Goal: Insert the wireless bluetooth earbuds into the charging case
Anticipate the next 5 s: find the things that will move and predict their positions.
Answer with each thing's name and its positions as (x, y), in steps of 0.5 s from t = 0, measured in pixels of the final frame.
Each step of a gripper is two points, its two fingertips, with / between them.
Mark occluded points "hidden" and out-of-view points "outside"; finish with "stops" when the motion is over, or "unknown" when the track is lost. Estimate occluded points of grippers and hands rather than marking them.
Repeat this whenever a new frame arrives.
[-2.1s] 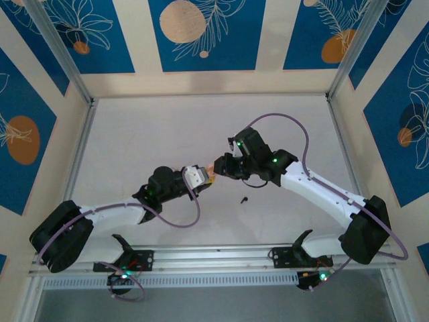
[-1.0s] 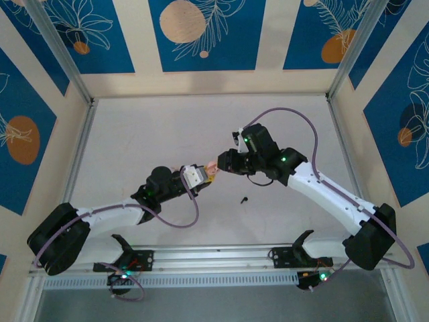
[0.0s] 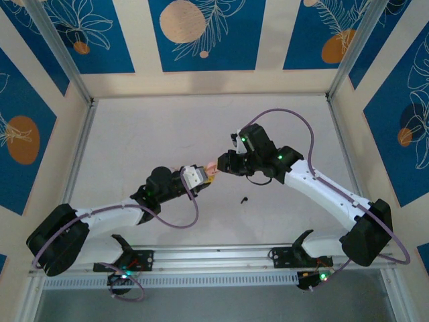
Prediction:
pink charging case: (211, 169) (211, 168) (211, 167) (206, 164) (188, 160) (164, 154) (148, 155) (136, 159) (132, 161) stops
pink earbud: (212, 167) (212, 166) (211, 165) (205, 162) (188, 158) (163, 153) hidden hidden hidden hidden hidden
robot's left gripper: (212, 172)/(213, 175) (212, 171)/(213, 174) (211, 170)/(213, 173) (210, 169)/(212, 173) (189, 160)/(191, 162) (166, 156)/(168, 157) (147, 160)/(149, 160) (135, 163)/(138, 163) stops
robot's right gripper: (218, 166)/(222, 167) (216, 166)/(220, 167) (216, 164)/(220, 165) (214, 165)/(219, 165) (208, 157)/(214, 156) (192, 158)/(199, 158) (174, 158)/(181, 156) (165, 161)/(171, 157) (167, 169)/(172, 164) (170, 170)/(176, 165) (173, 168)/(177, 163)

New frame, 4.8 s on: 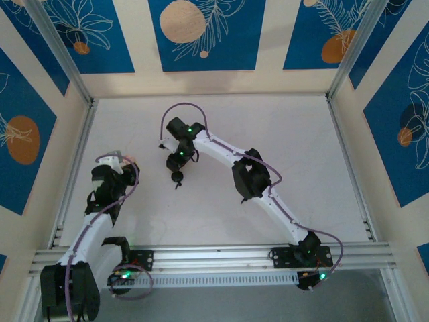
pink charging case: (131, 162) (131, 162) (132, 162) (134, 162) (135, 162) (135, 162) (135, 162) (136, 162) (138, 162) (148, 160) (162, 161)
pink earbud: hidden hidden hidden hidden (192, 173) (192, 173) hidden hidden hidden (218, 184) (220, 185)
pink earbud: hidden hidden hidden hidden hidden hidden hidden hidden hidden (146, 159) (160, 160)
robot's left gripper: (132, 165)/(135, 164) (132, 165)/(135, 164) (133, 166)/(136, 166) (135, 166)/(138, 165) (138, 166)/(140, 165) (138, 166)/(140, 165) (138, 166)/(141, 166) (138, 166)/(141, 166) (139, 167)/(142, 166) (152, 163)/(154, 163) (166, 164)/(168, 165)
robot's right gripper: (172, 169)/(177, 163) (174, 167)/(178, 163) (181, 166)/(184, 163) (198, 172)/(201, 170) (204, 176)/(210, 173) (188, 169)/(192, 162) (187, 176)/(190, 168) (189, 174)/(191, 169) (194, 174)/(196, 170) (216, 184)/(220, 182) (218, 182)/(226, 180)

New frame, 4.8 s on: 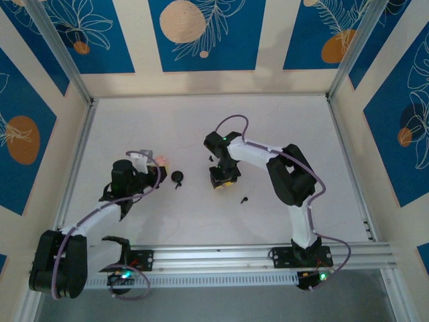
pink charging case: (161, 162) (163, 160) (163, 160) (163, 160) (163, 160) (167, 161) (187, 166) (204, 169) (212, 165) (212, 162) (212, 161)
pink earbud: (160, 161) (162, 159) (162, 159) (162, 159) (162, 159) (166, 160) (186, 165) (203, 167) (211, 164) (211, 161) (211, 160)
robot's left gripper: (165, 167)/(167, 167) (167, 164)/(169, 165) (166, 164)/(168, 165) (166, 165)/(168, 166) (166, 165)/(168, 166) (167, 166)/(169, 167) (186, 169)/(188, 171) (205, 175)/(207, 177) (215, 167)/(216, 169) (215, 164)/(217, 166) (216, 164)/(218, 166)
robot's right gripper: (218, 187)/(226, 184) (217, 179)/(224, 175) (218, 183)/(224, 178) (218, 184)/(223, 180) (218, 185)/(222, 181) (222, 185)/(224, 183) (226, 177)/(229, 176) (227, 161)/(230, 160) (222, 155)/(225, 154) (216, 153)/(219, 152) (213, 155)/(216, 154)

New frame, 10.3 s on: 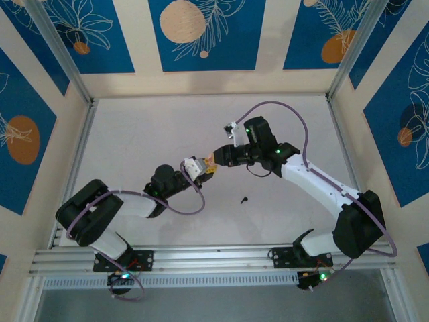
pink charging case: (211, 160) (214, 164) (217, 167) (220, 170) (218, 169) (218, 168) (220, 169) (222, 174) (222, 173) (223, 173) (236, 161)
pink earbud: (213, 160) (216, 164) (218, 168) (220, 171) (219, 170) hidden hidden hidden hidden hidden hidden
pink earbud: (210, 159) (213, 162) (216, 165) (218, 168) (217, 167) hidden hidden hidden hidden hidden hidden
robot's left gripper: (214, 163)/(216, 166) (215, 163)/(216, 166) (220, 171)/(221, 174) (221, 173)/(222, 176) (220, 172)/(221, 175) (219, 169)/(220, 173) (221, 171)/(221, 175) (223, 176)/(223, 180) (224, 175)/(224, 179) (223, 174)/(224, 179) (210, 162)/(218, 176)
robot's right gripper: (212, 158)/(216, 157) (216, 157)/(222, 155) (221, 157)/(225, 153) (218, 161)/(221, 157) (217, 163)/(220, 159) (221, 165)/(223, 162) (230, 166)/(232, 159) (231, 177)/(231, 164) (226, 179)/(225, 168) (226, 176)/(225, 172) (239, 160)/(240, 159)

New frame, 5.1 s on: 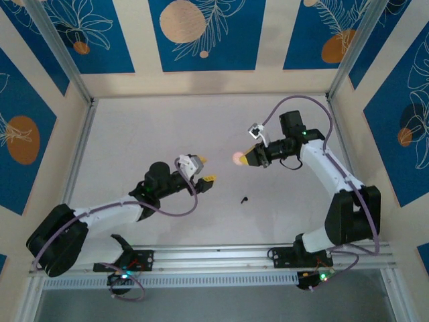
pink charging case: (239, 158) (246, 162) (250, 165) (253, 166) (255, 166) (256, 166) hidden hidden hidden hidden hidden
robot's left gripper: (206, 161)/(215, 175) (194, 160)/(206, 169) (192, 165)/(205, 172) (190, 167)/(202, 173) (187, 168)/(199, 172) (180, 170)/(193, 172) (167, 170)/(181, 170) (162, 175)/(177, 175) (168, 175)/(183, 175) (171, 175)/(184, 175) (174, 175)/(183, 175)
robot's right gripper: (242, 159)/(243, 158) (251, 159)/(253, 159) (252, 164)/(254, 164) (255, 165)/(257, 166) (256, 165)/(261, 166) (260, 158)/(266, 159) (254, 152)/(264, 150) (234, 162)/(243, 160) (226, 166)/(235, 163) (223, 164)/(232, 160) (223, 164)/(232, 161)

